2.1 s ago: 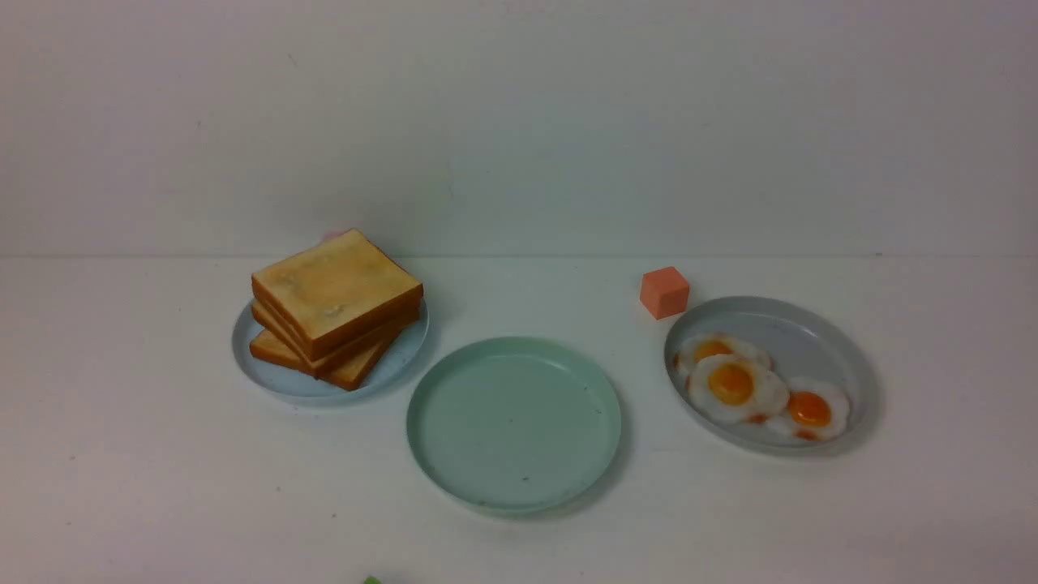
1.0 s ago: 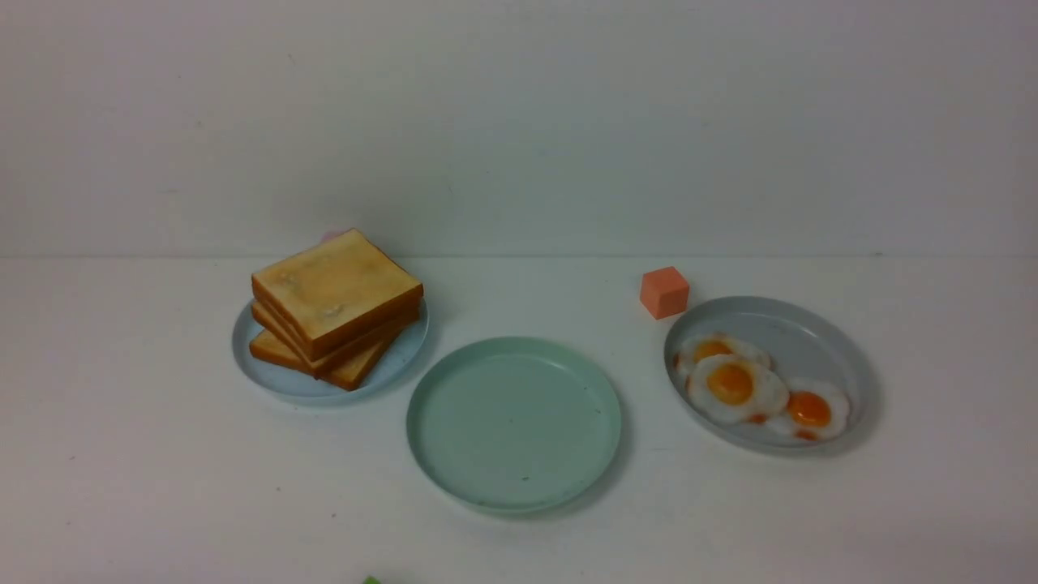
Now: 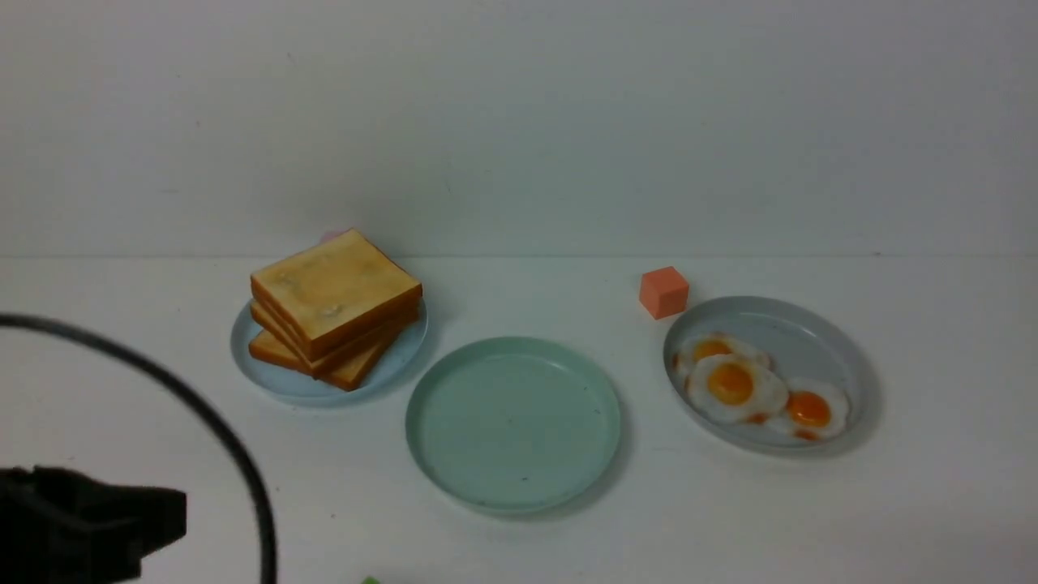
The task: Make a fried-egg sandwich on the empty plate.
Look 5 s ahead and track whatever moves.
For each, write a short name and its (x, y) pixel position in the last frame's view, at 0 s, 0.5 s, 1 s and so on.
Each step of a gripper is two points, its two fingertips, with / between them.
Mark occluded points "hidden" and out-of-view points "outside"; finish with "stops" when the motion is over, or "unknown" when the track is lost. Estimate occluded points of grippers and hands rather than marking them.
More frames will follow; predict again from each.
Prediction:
toast slice: (336, 292) (336, 292) (336, 292) (336, 292) (336, 292) (333, 284) (344, 258) (452, 299) (522, 395) (520, 402) (519, 408)
robot's left gripper: (163, 516)/(176, 516) (307, 403)/(307, 403) (371, 326)/(371, 326) (338, 271)/(363, 286) (331, 305)/(365, 331) (337, 310)/(360, 328) (332, 248)/(344, 255) (503, 329)/(513, 340) (529, 416)/(537, 428) (522, 417)/(530, 430) (529, 427)/(537, 440)

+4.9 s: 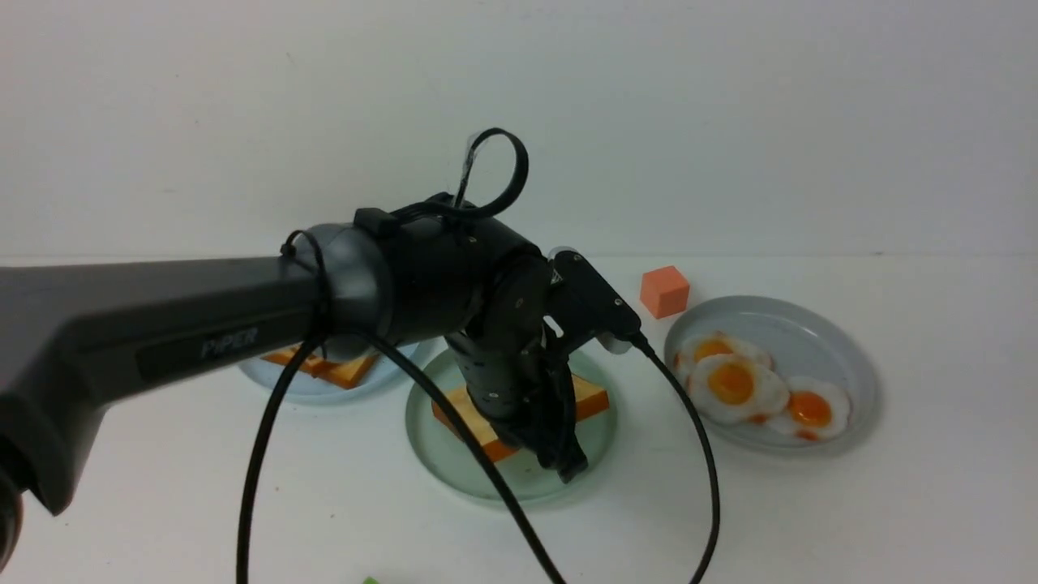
robot's left gripper: (530, 426)/(538, 438) (521, 415)/(544, 450) (558, 287)/(559, 288) (249, 442)/(249, 442) (181, 425)/(182, 425) (190, 424)/(190, 424) stops
robot's right gripper: outside outside (988, 410)/(998, 399) (862, 352)/(873, 347) (772, 365)/(805, 357) (733, 373)/(771, 364) (736, 374)/(769, 366) (756, 371)/(790, 364) (747, 385)/(780, 379) (751, 389)/(774, 384) (754, 388)/(769, 384)

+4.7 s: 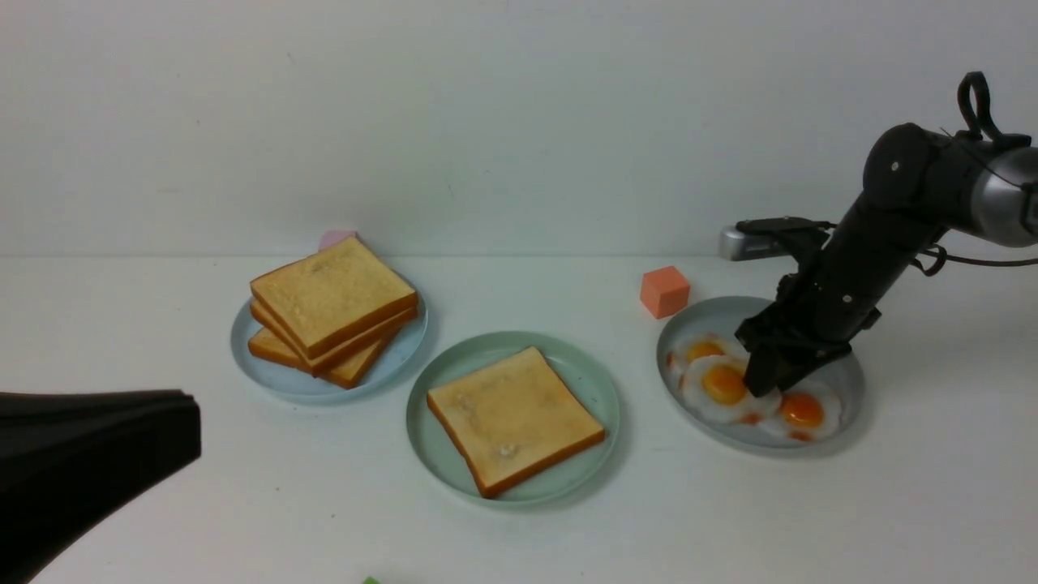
fried egg: (730, 389) (725, 389) (719, 389) (719, 389) (719, 389) (720, 389) (726, 393) (659, 389) (544, 379) (510, 402) (511, 408)
robot's left gripper: (194, 423)/(195, 423) (193, 422)/(193, 422) (192, 421)/(192, 421) (190, 419)/(191, 419) (183, 411)/(184, 412) (183, 411)/(184, 412) (182, 410)/(184, 412) (182, 410)/(185, 413) (177, 404)/(181, 409) stops
robot's right gripper: (751, 390)/(772, 385) (759, 379)/(767, 376) (769, 366)/(770, 366) (730, 376)/(738, 369) (695, 402)/(732, 359) (702, 404)/(733, 365) (705, 393)/(735, 367) (723, 373)/(756, 346) (540, 369)/(578, 345) (490, 403)/(529, 377) (489, 409)/(535, 377)

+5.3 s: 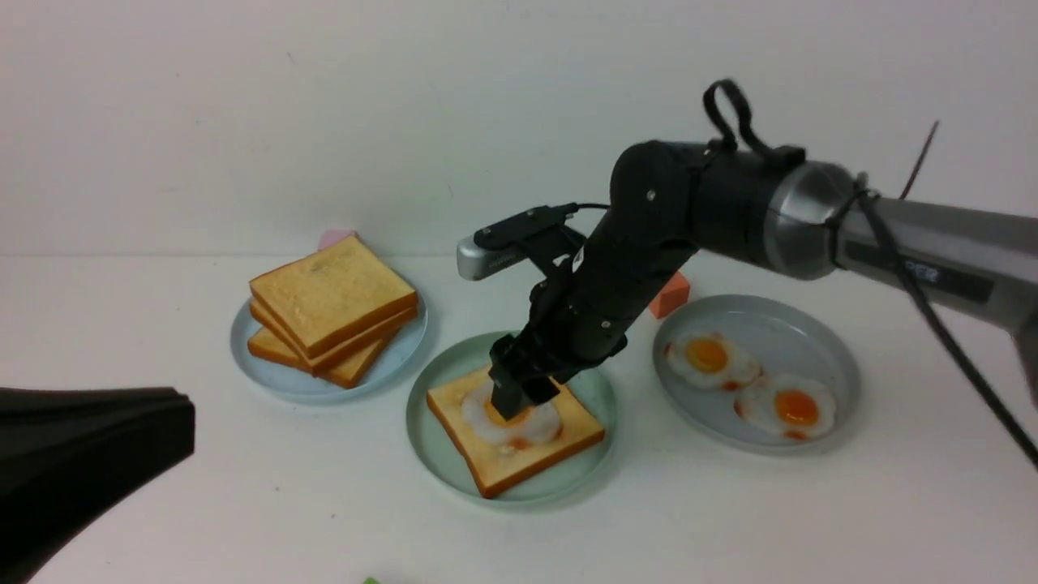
toast slice: (334, 300) (334, 300) (334, 300) (334, 299) (327, 282) (312, 255) (481, 362) (528, 393) (527, 399) (523, 405) (519, 410)
robot's left gripper: (186, 418)/(191, 423) (314, 355)/(314, 355) (336, 304)/(337, 305) (324, 313)/(355, 332) (328, 325)/(346, 339) (324, 283)/(328, 287) (480, 396)/(484, 401) (525, 422)/(528, 428) (513, 437)/(516, 442) (515, 430)/(520, 439) (508, 421)/(530, 457)
robot's right gripper: (500, 410)/(548, 377) (723, 275)/(723, 275) (1031, 417)/(1033, 415) outside outside outside outside stops

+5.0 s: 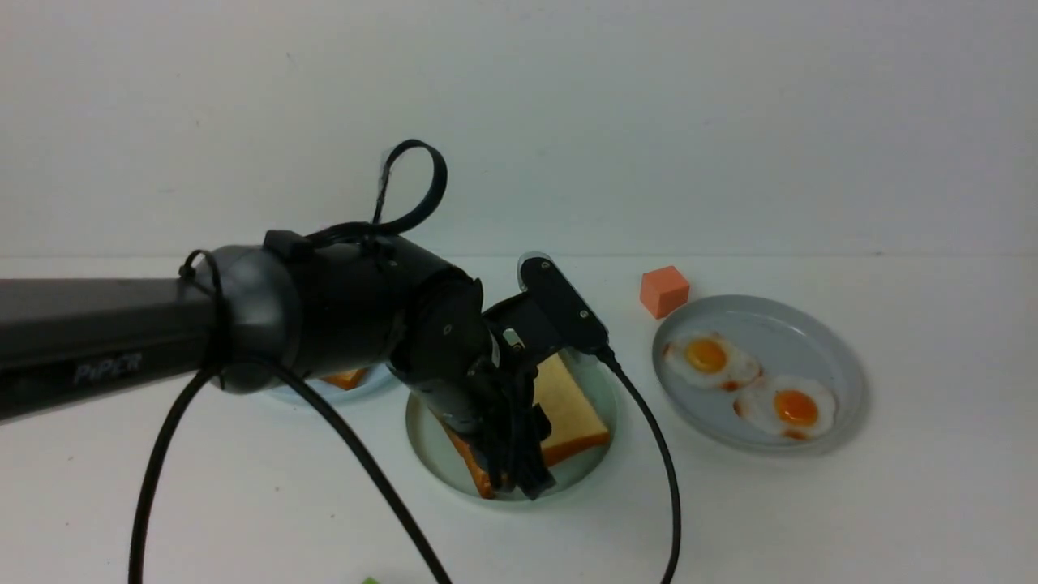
robot's left gripper: (509, 419)/(531, 455) (439, 250)/(439, 250) (180, 486)/(180, 486) (194, 522)/(194, 523) (194, 523)/(194, 523) (194, 524)/(195, 524) (195, 526)/(196, 527) (195, 525)/(197, 528) (190, 525)/(194, 530) (50, 491)/(50, 491) outside

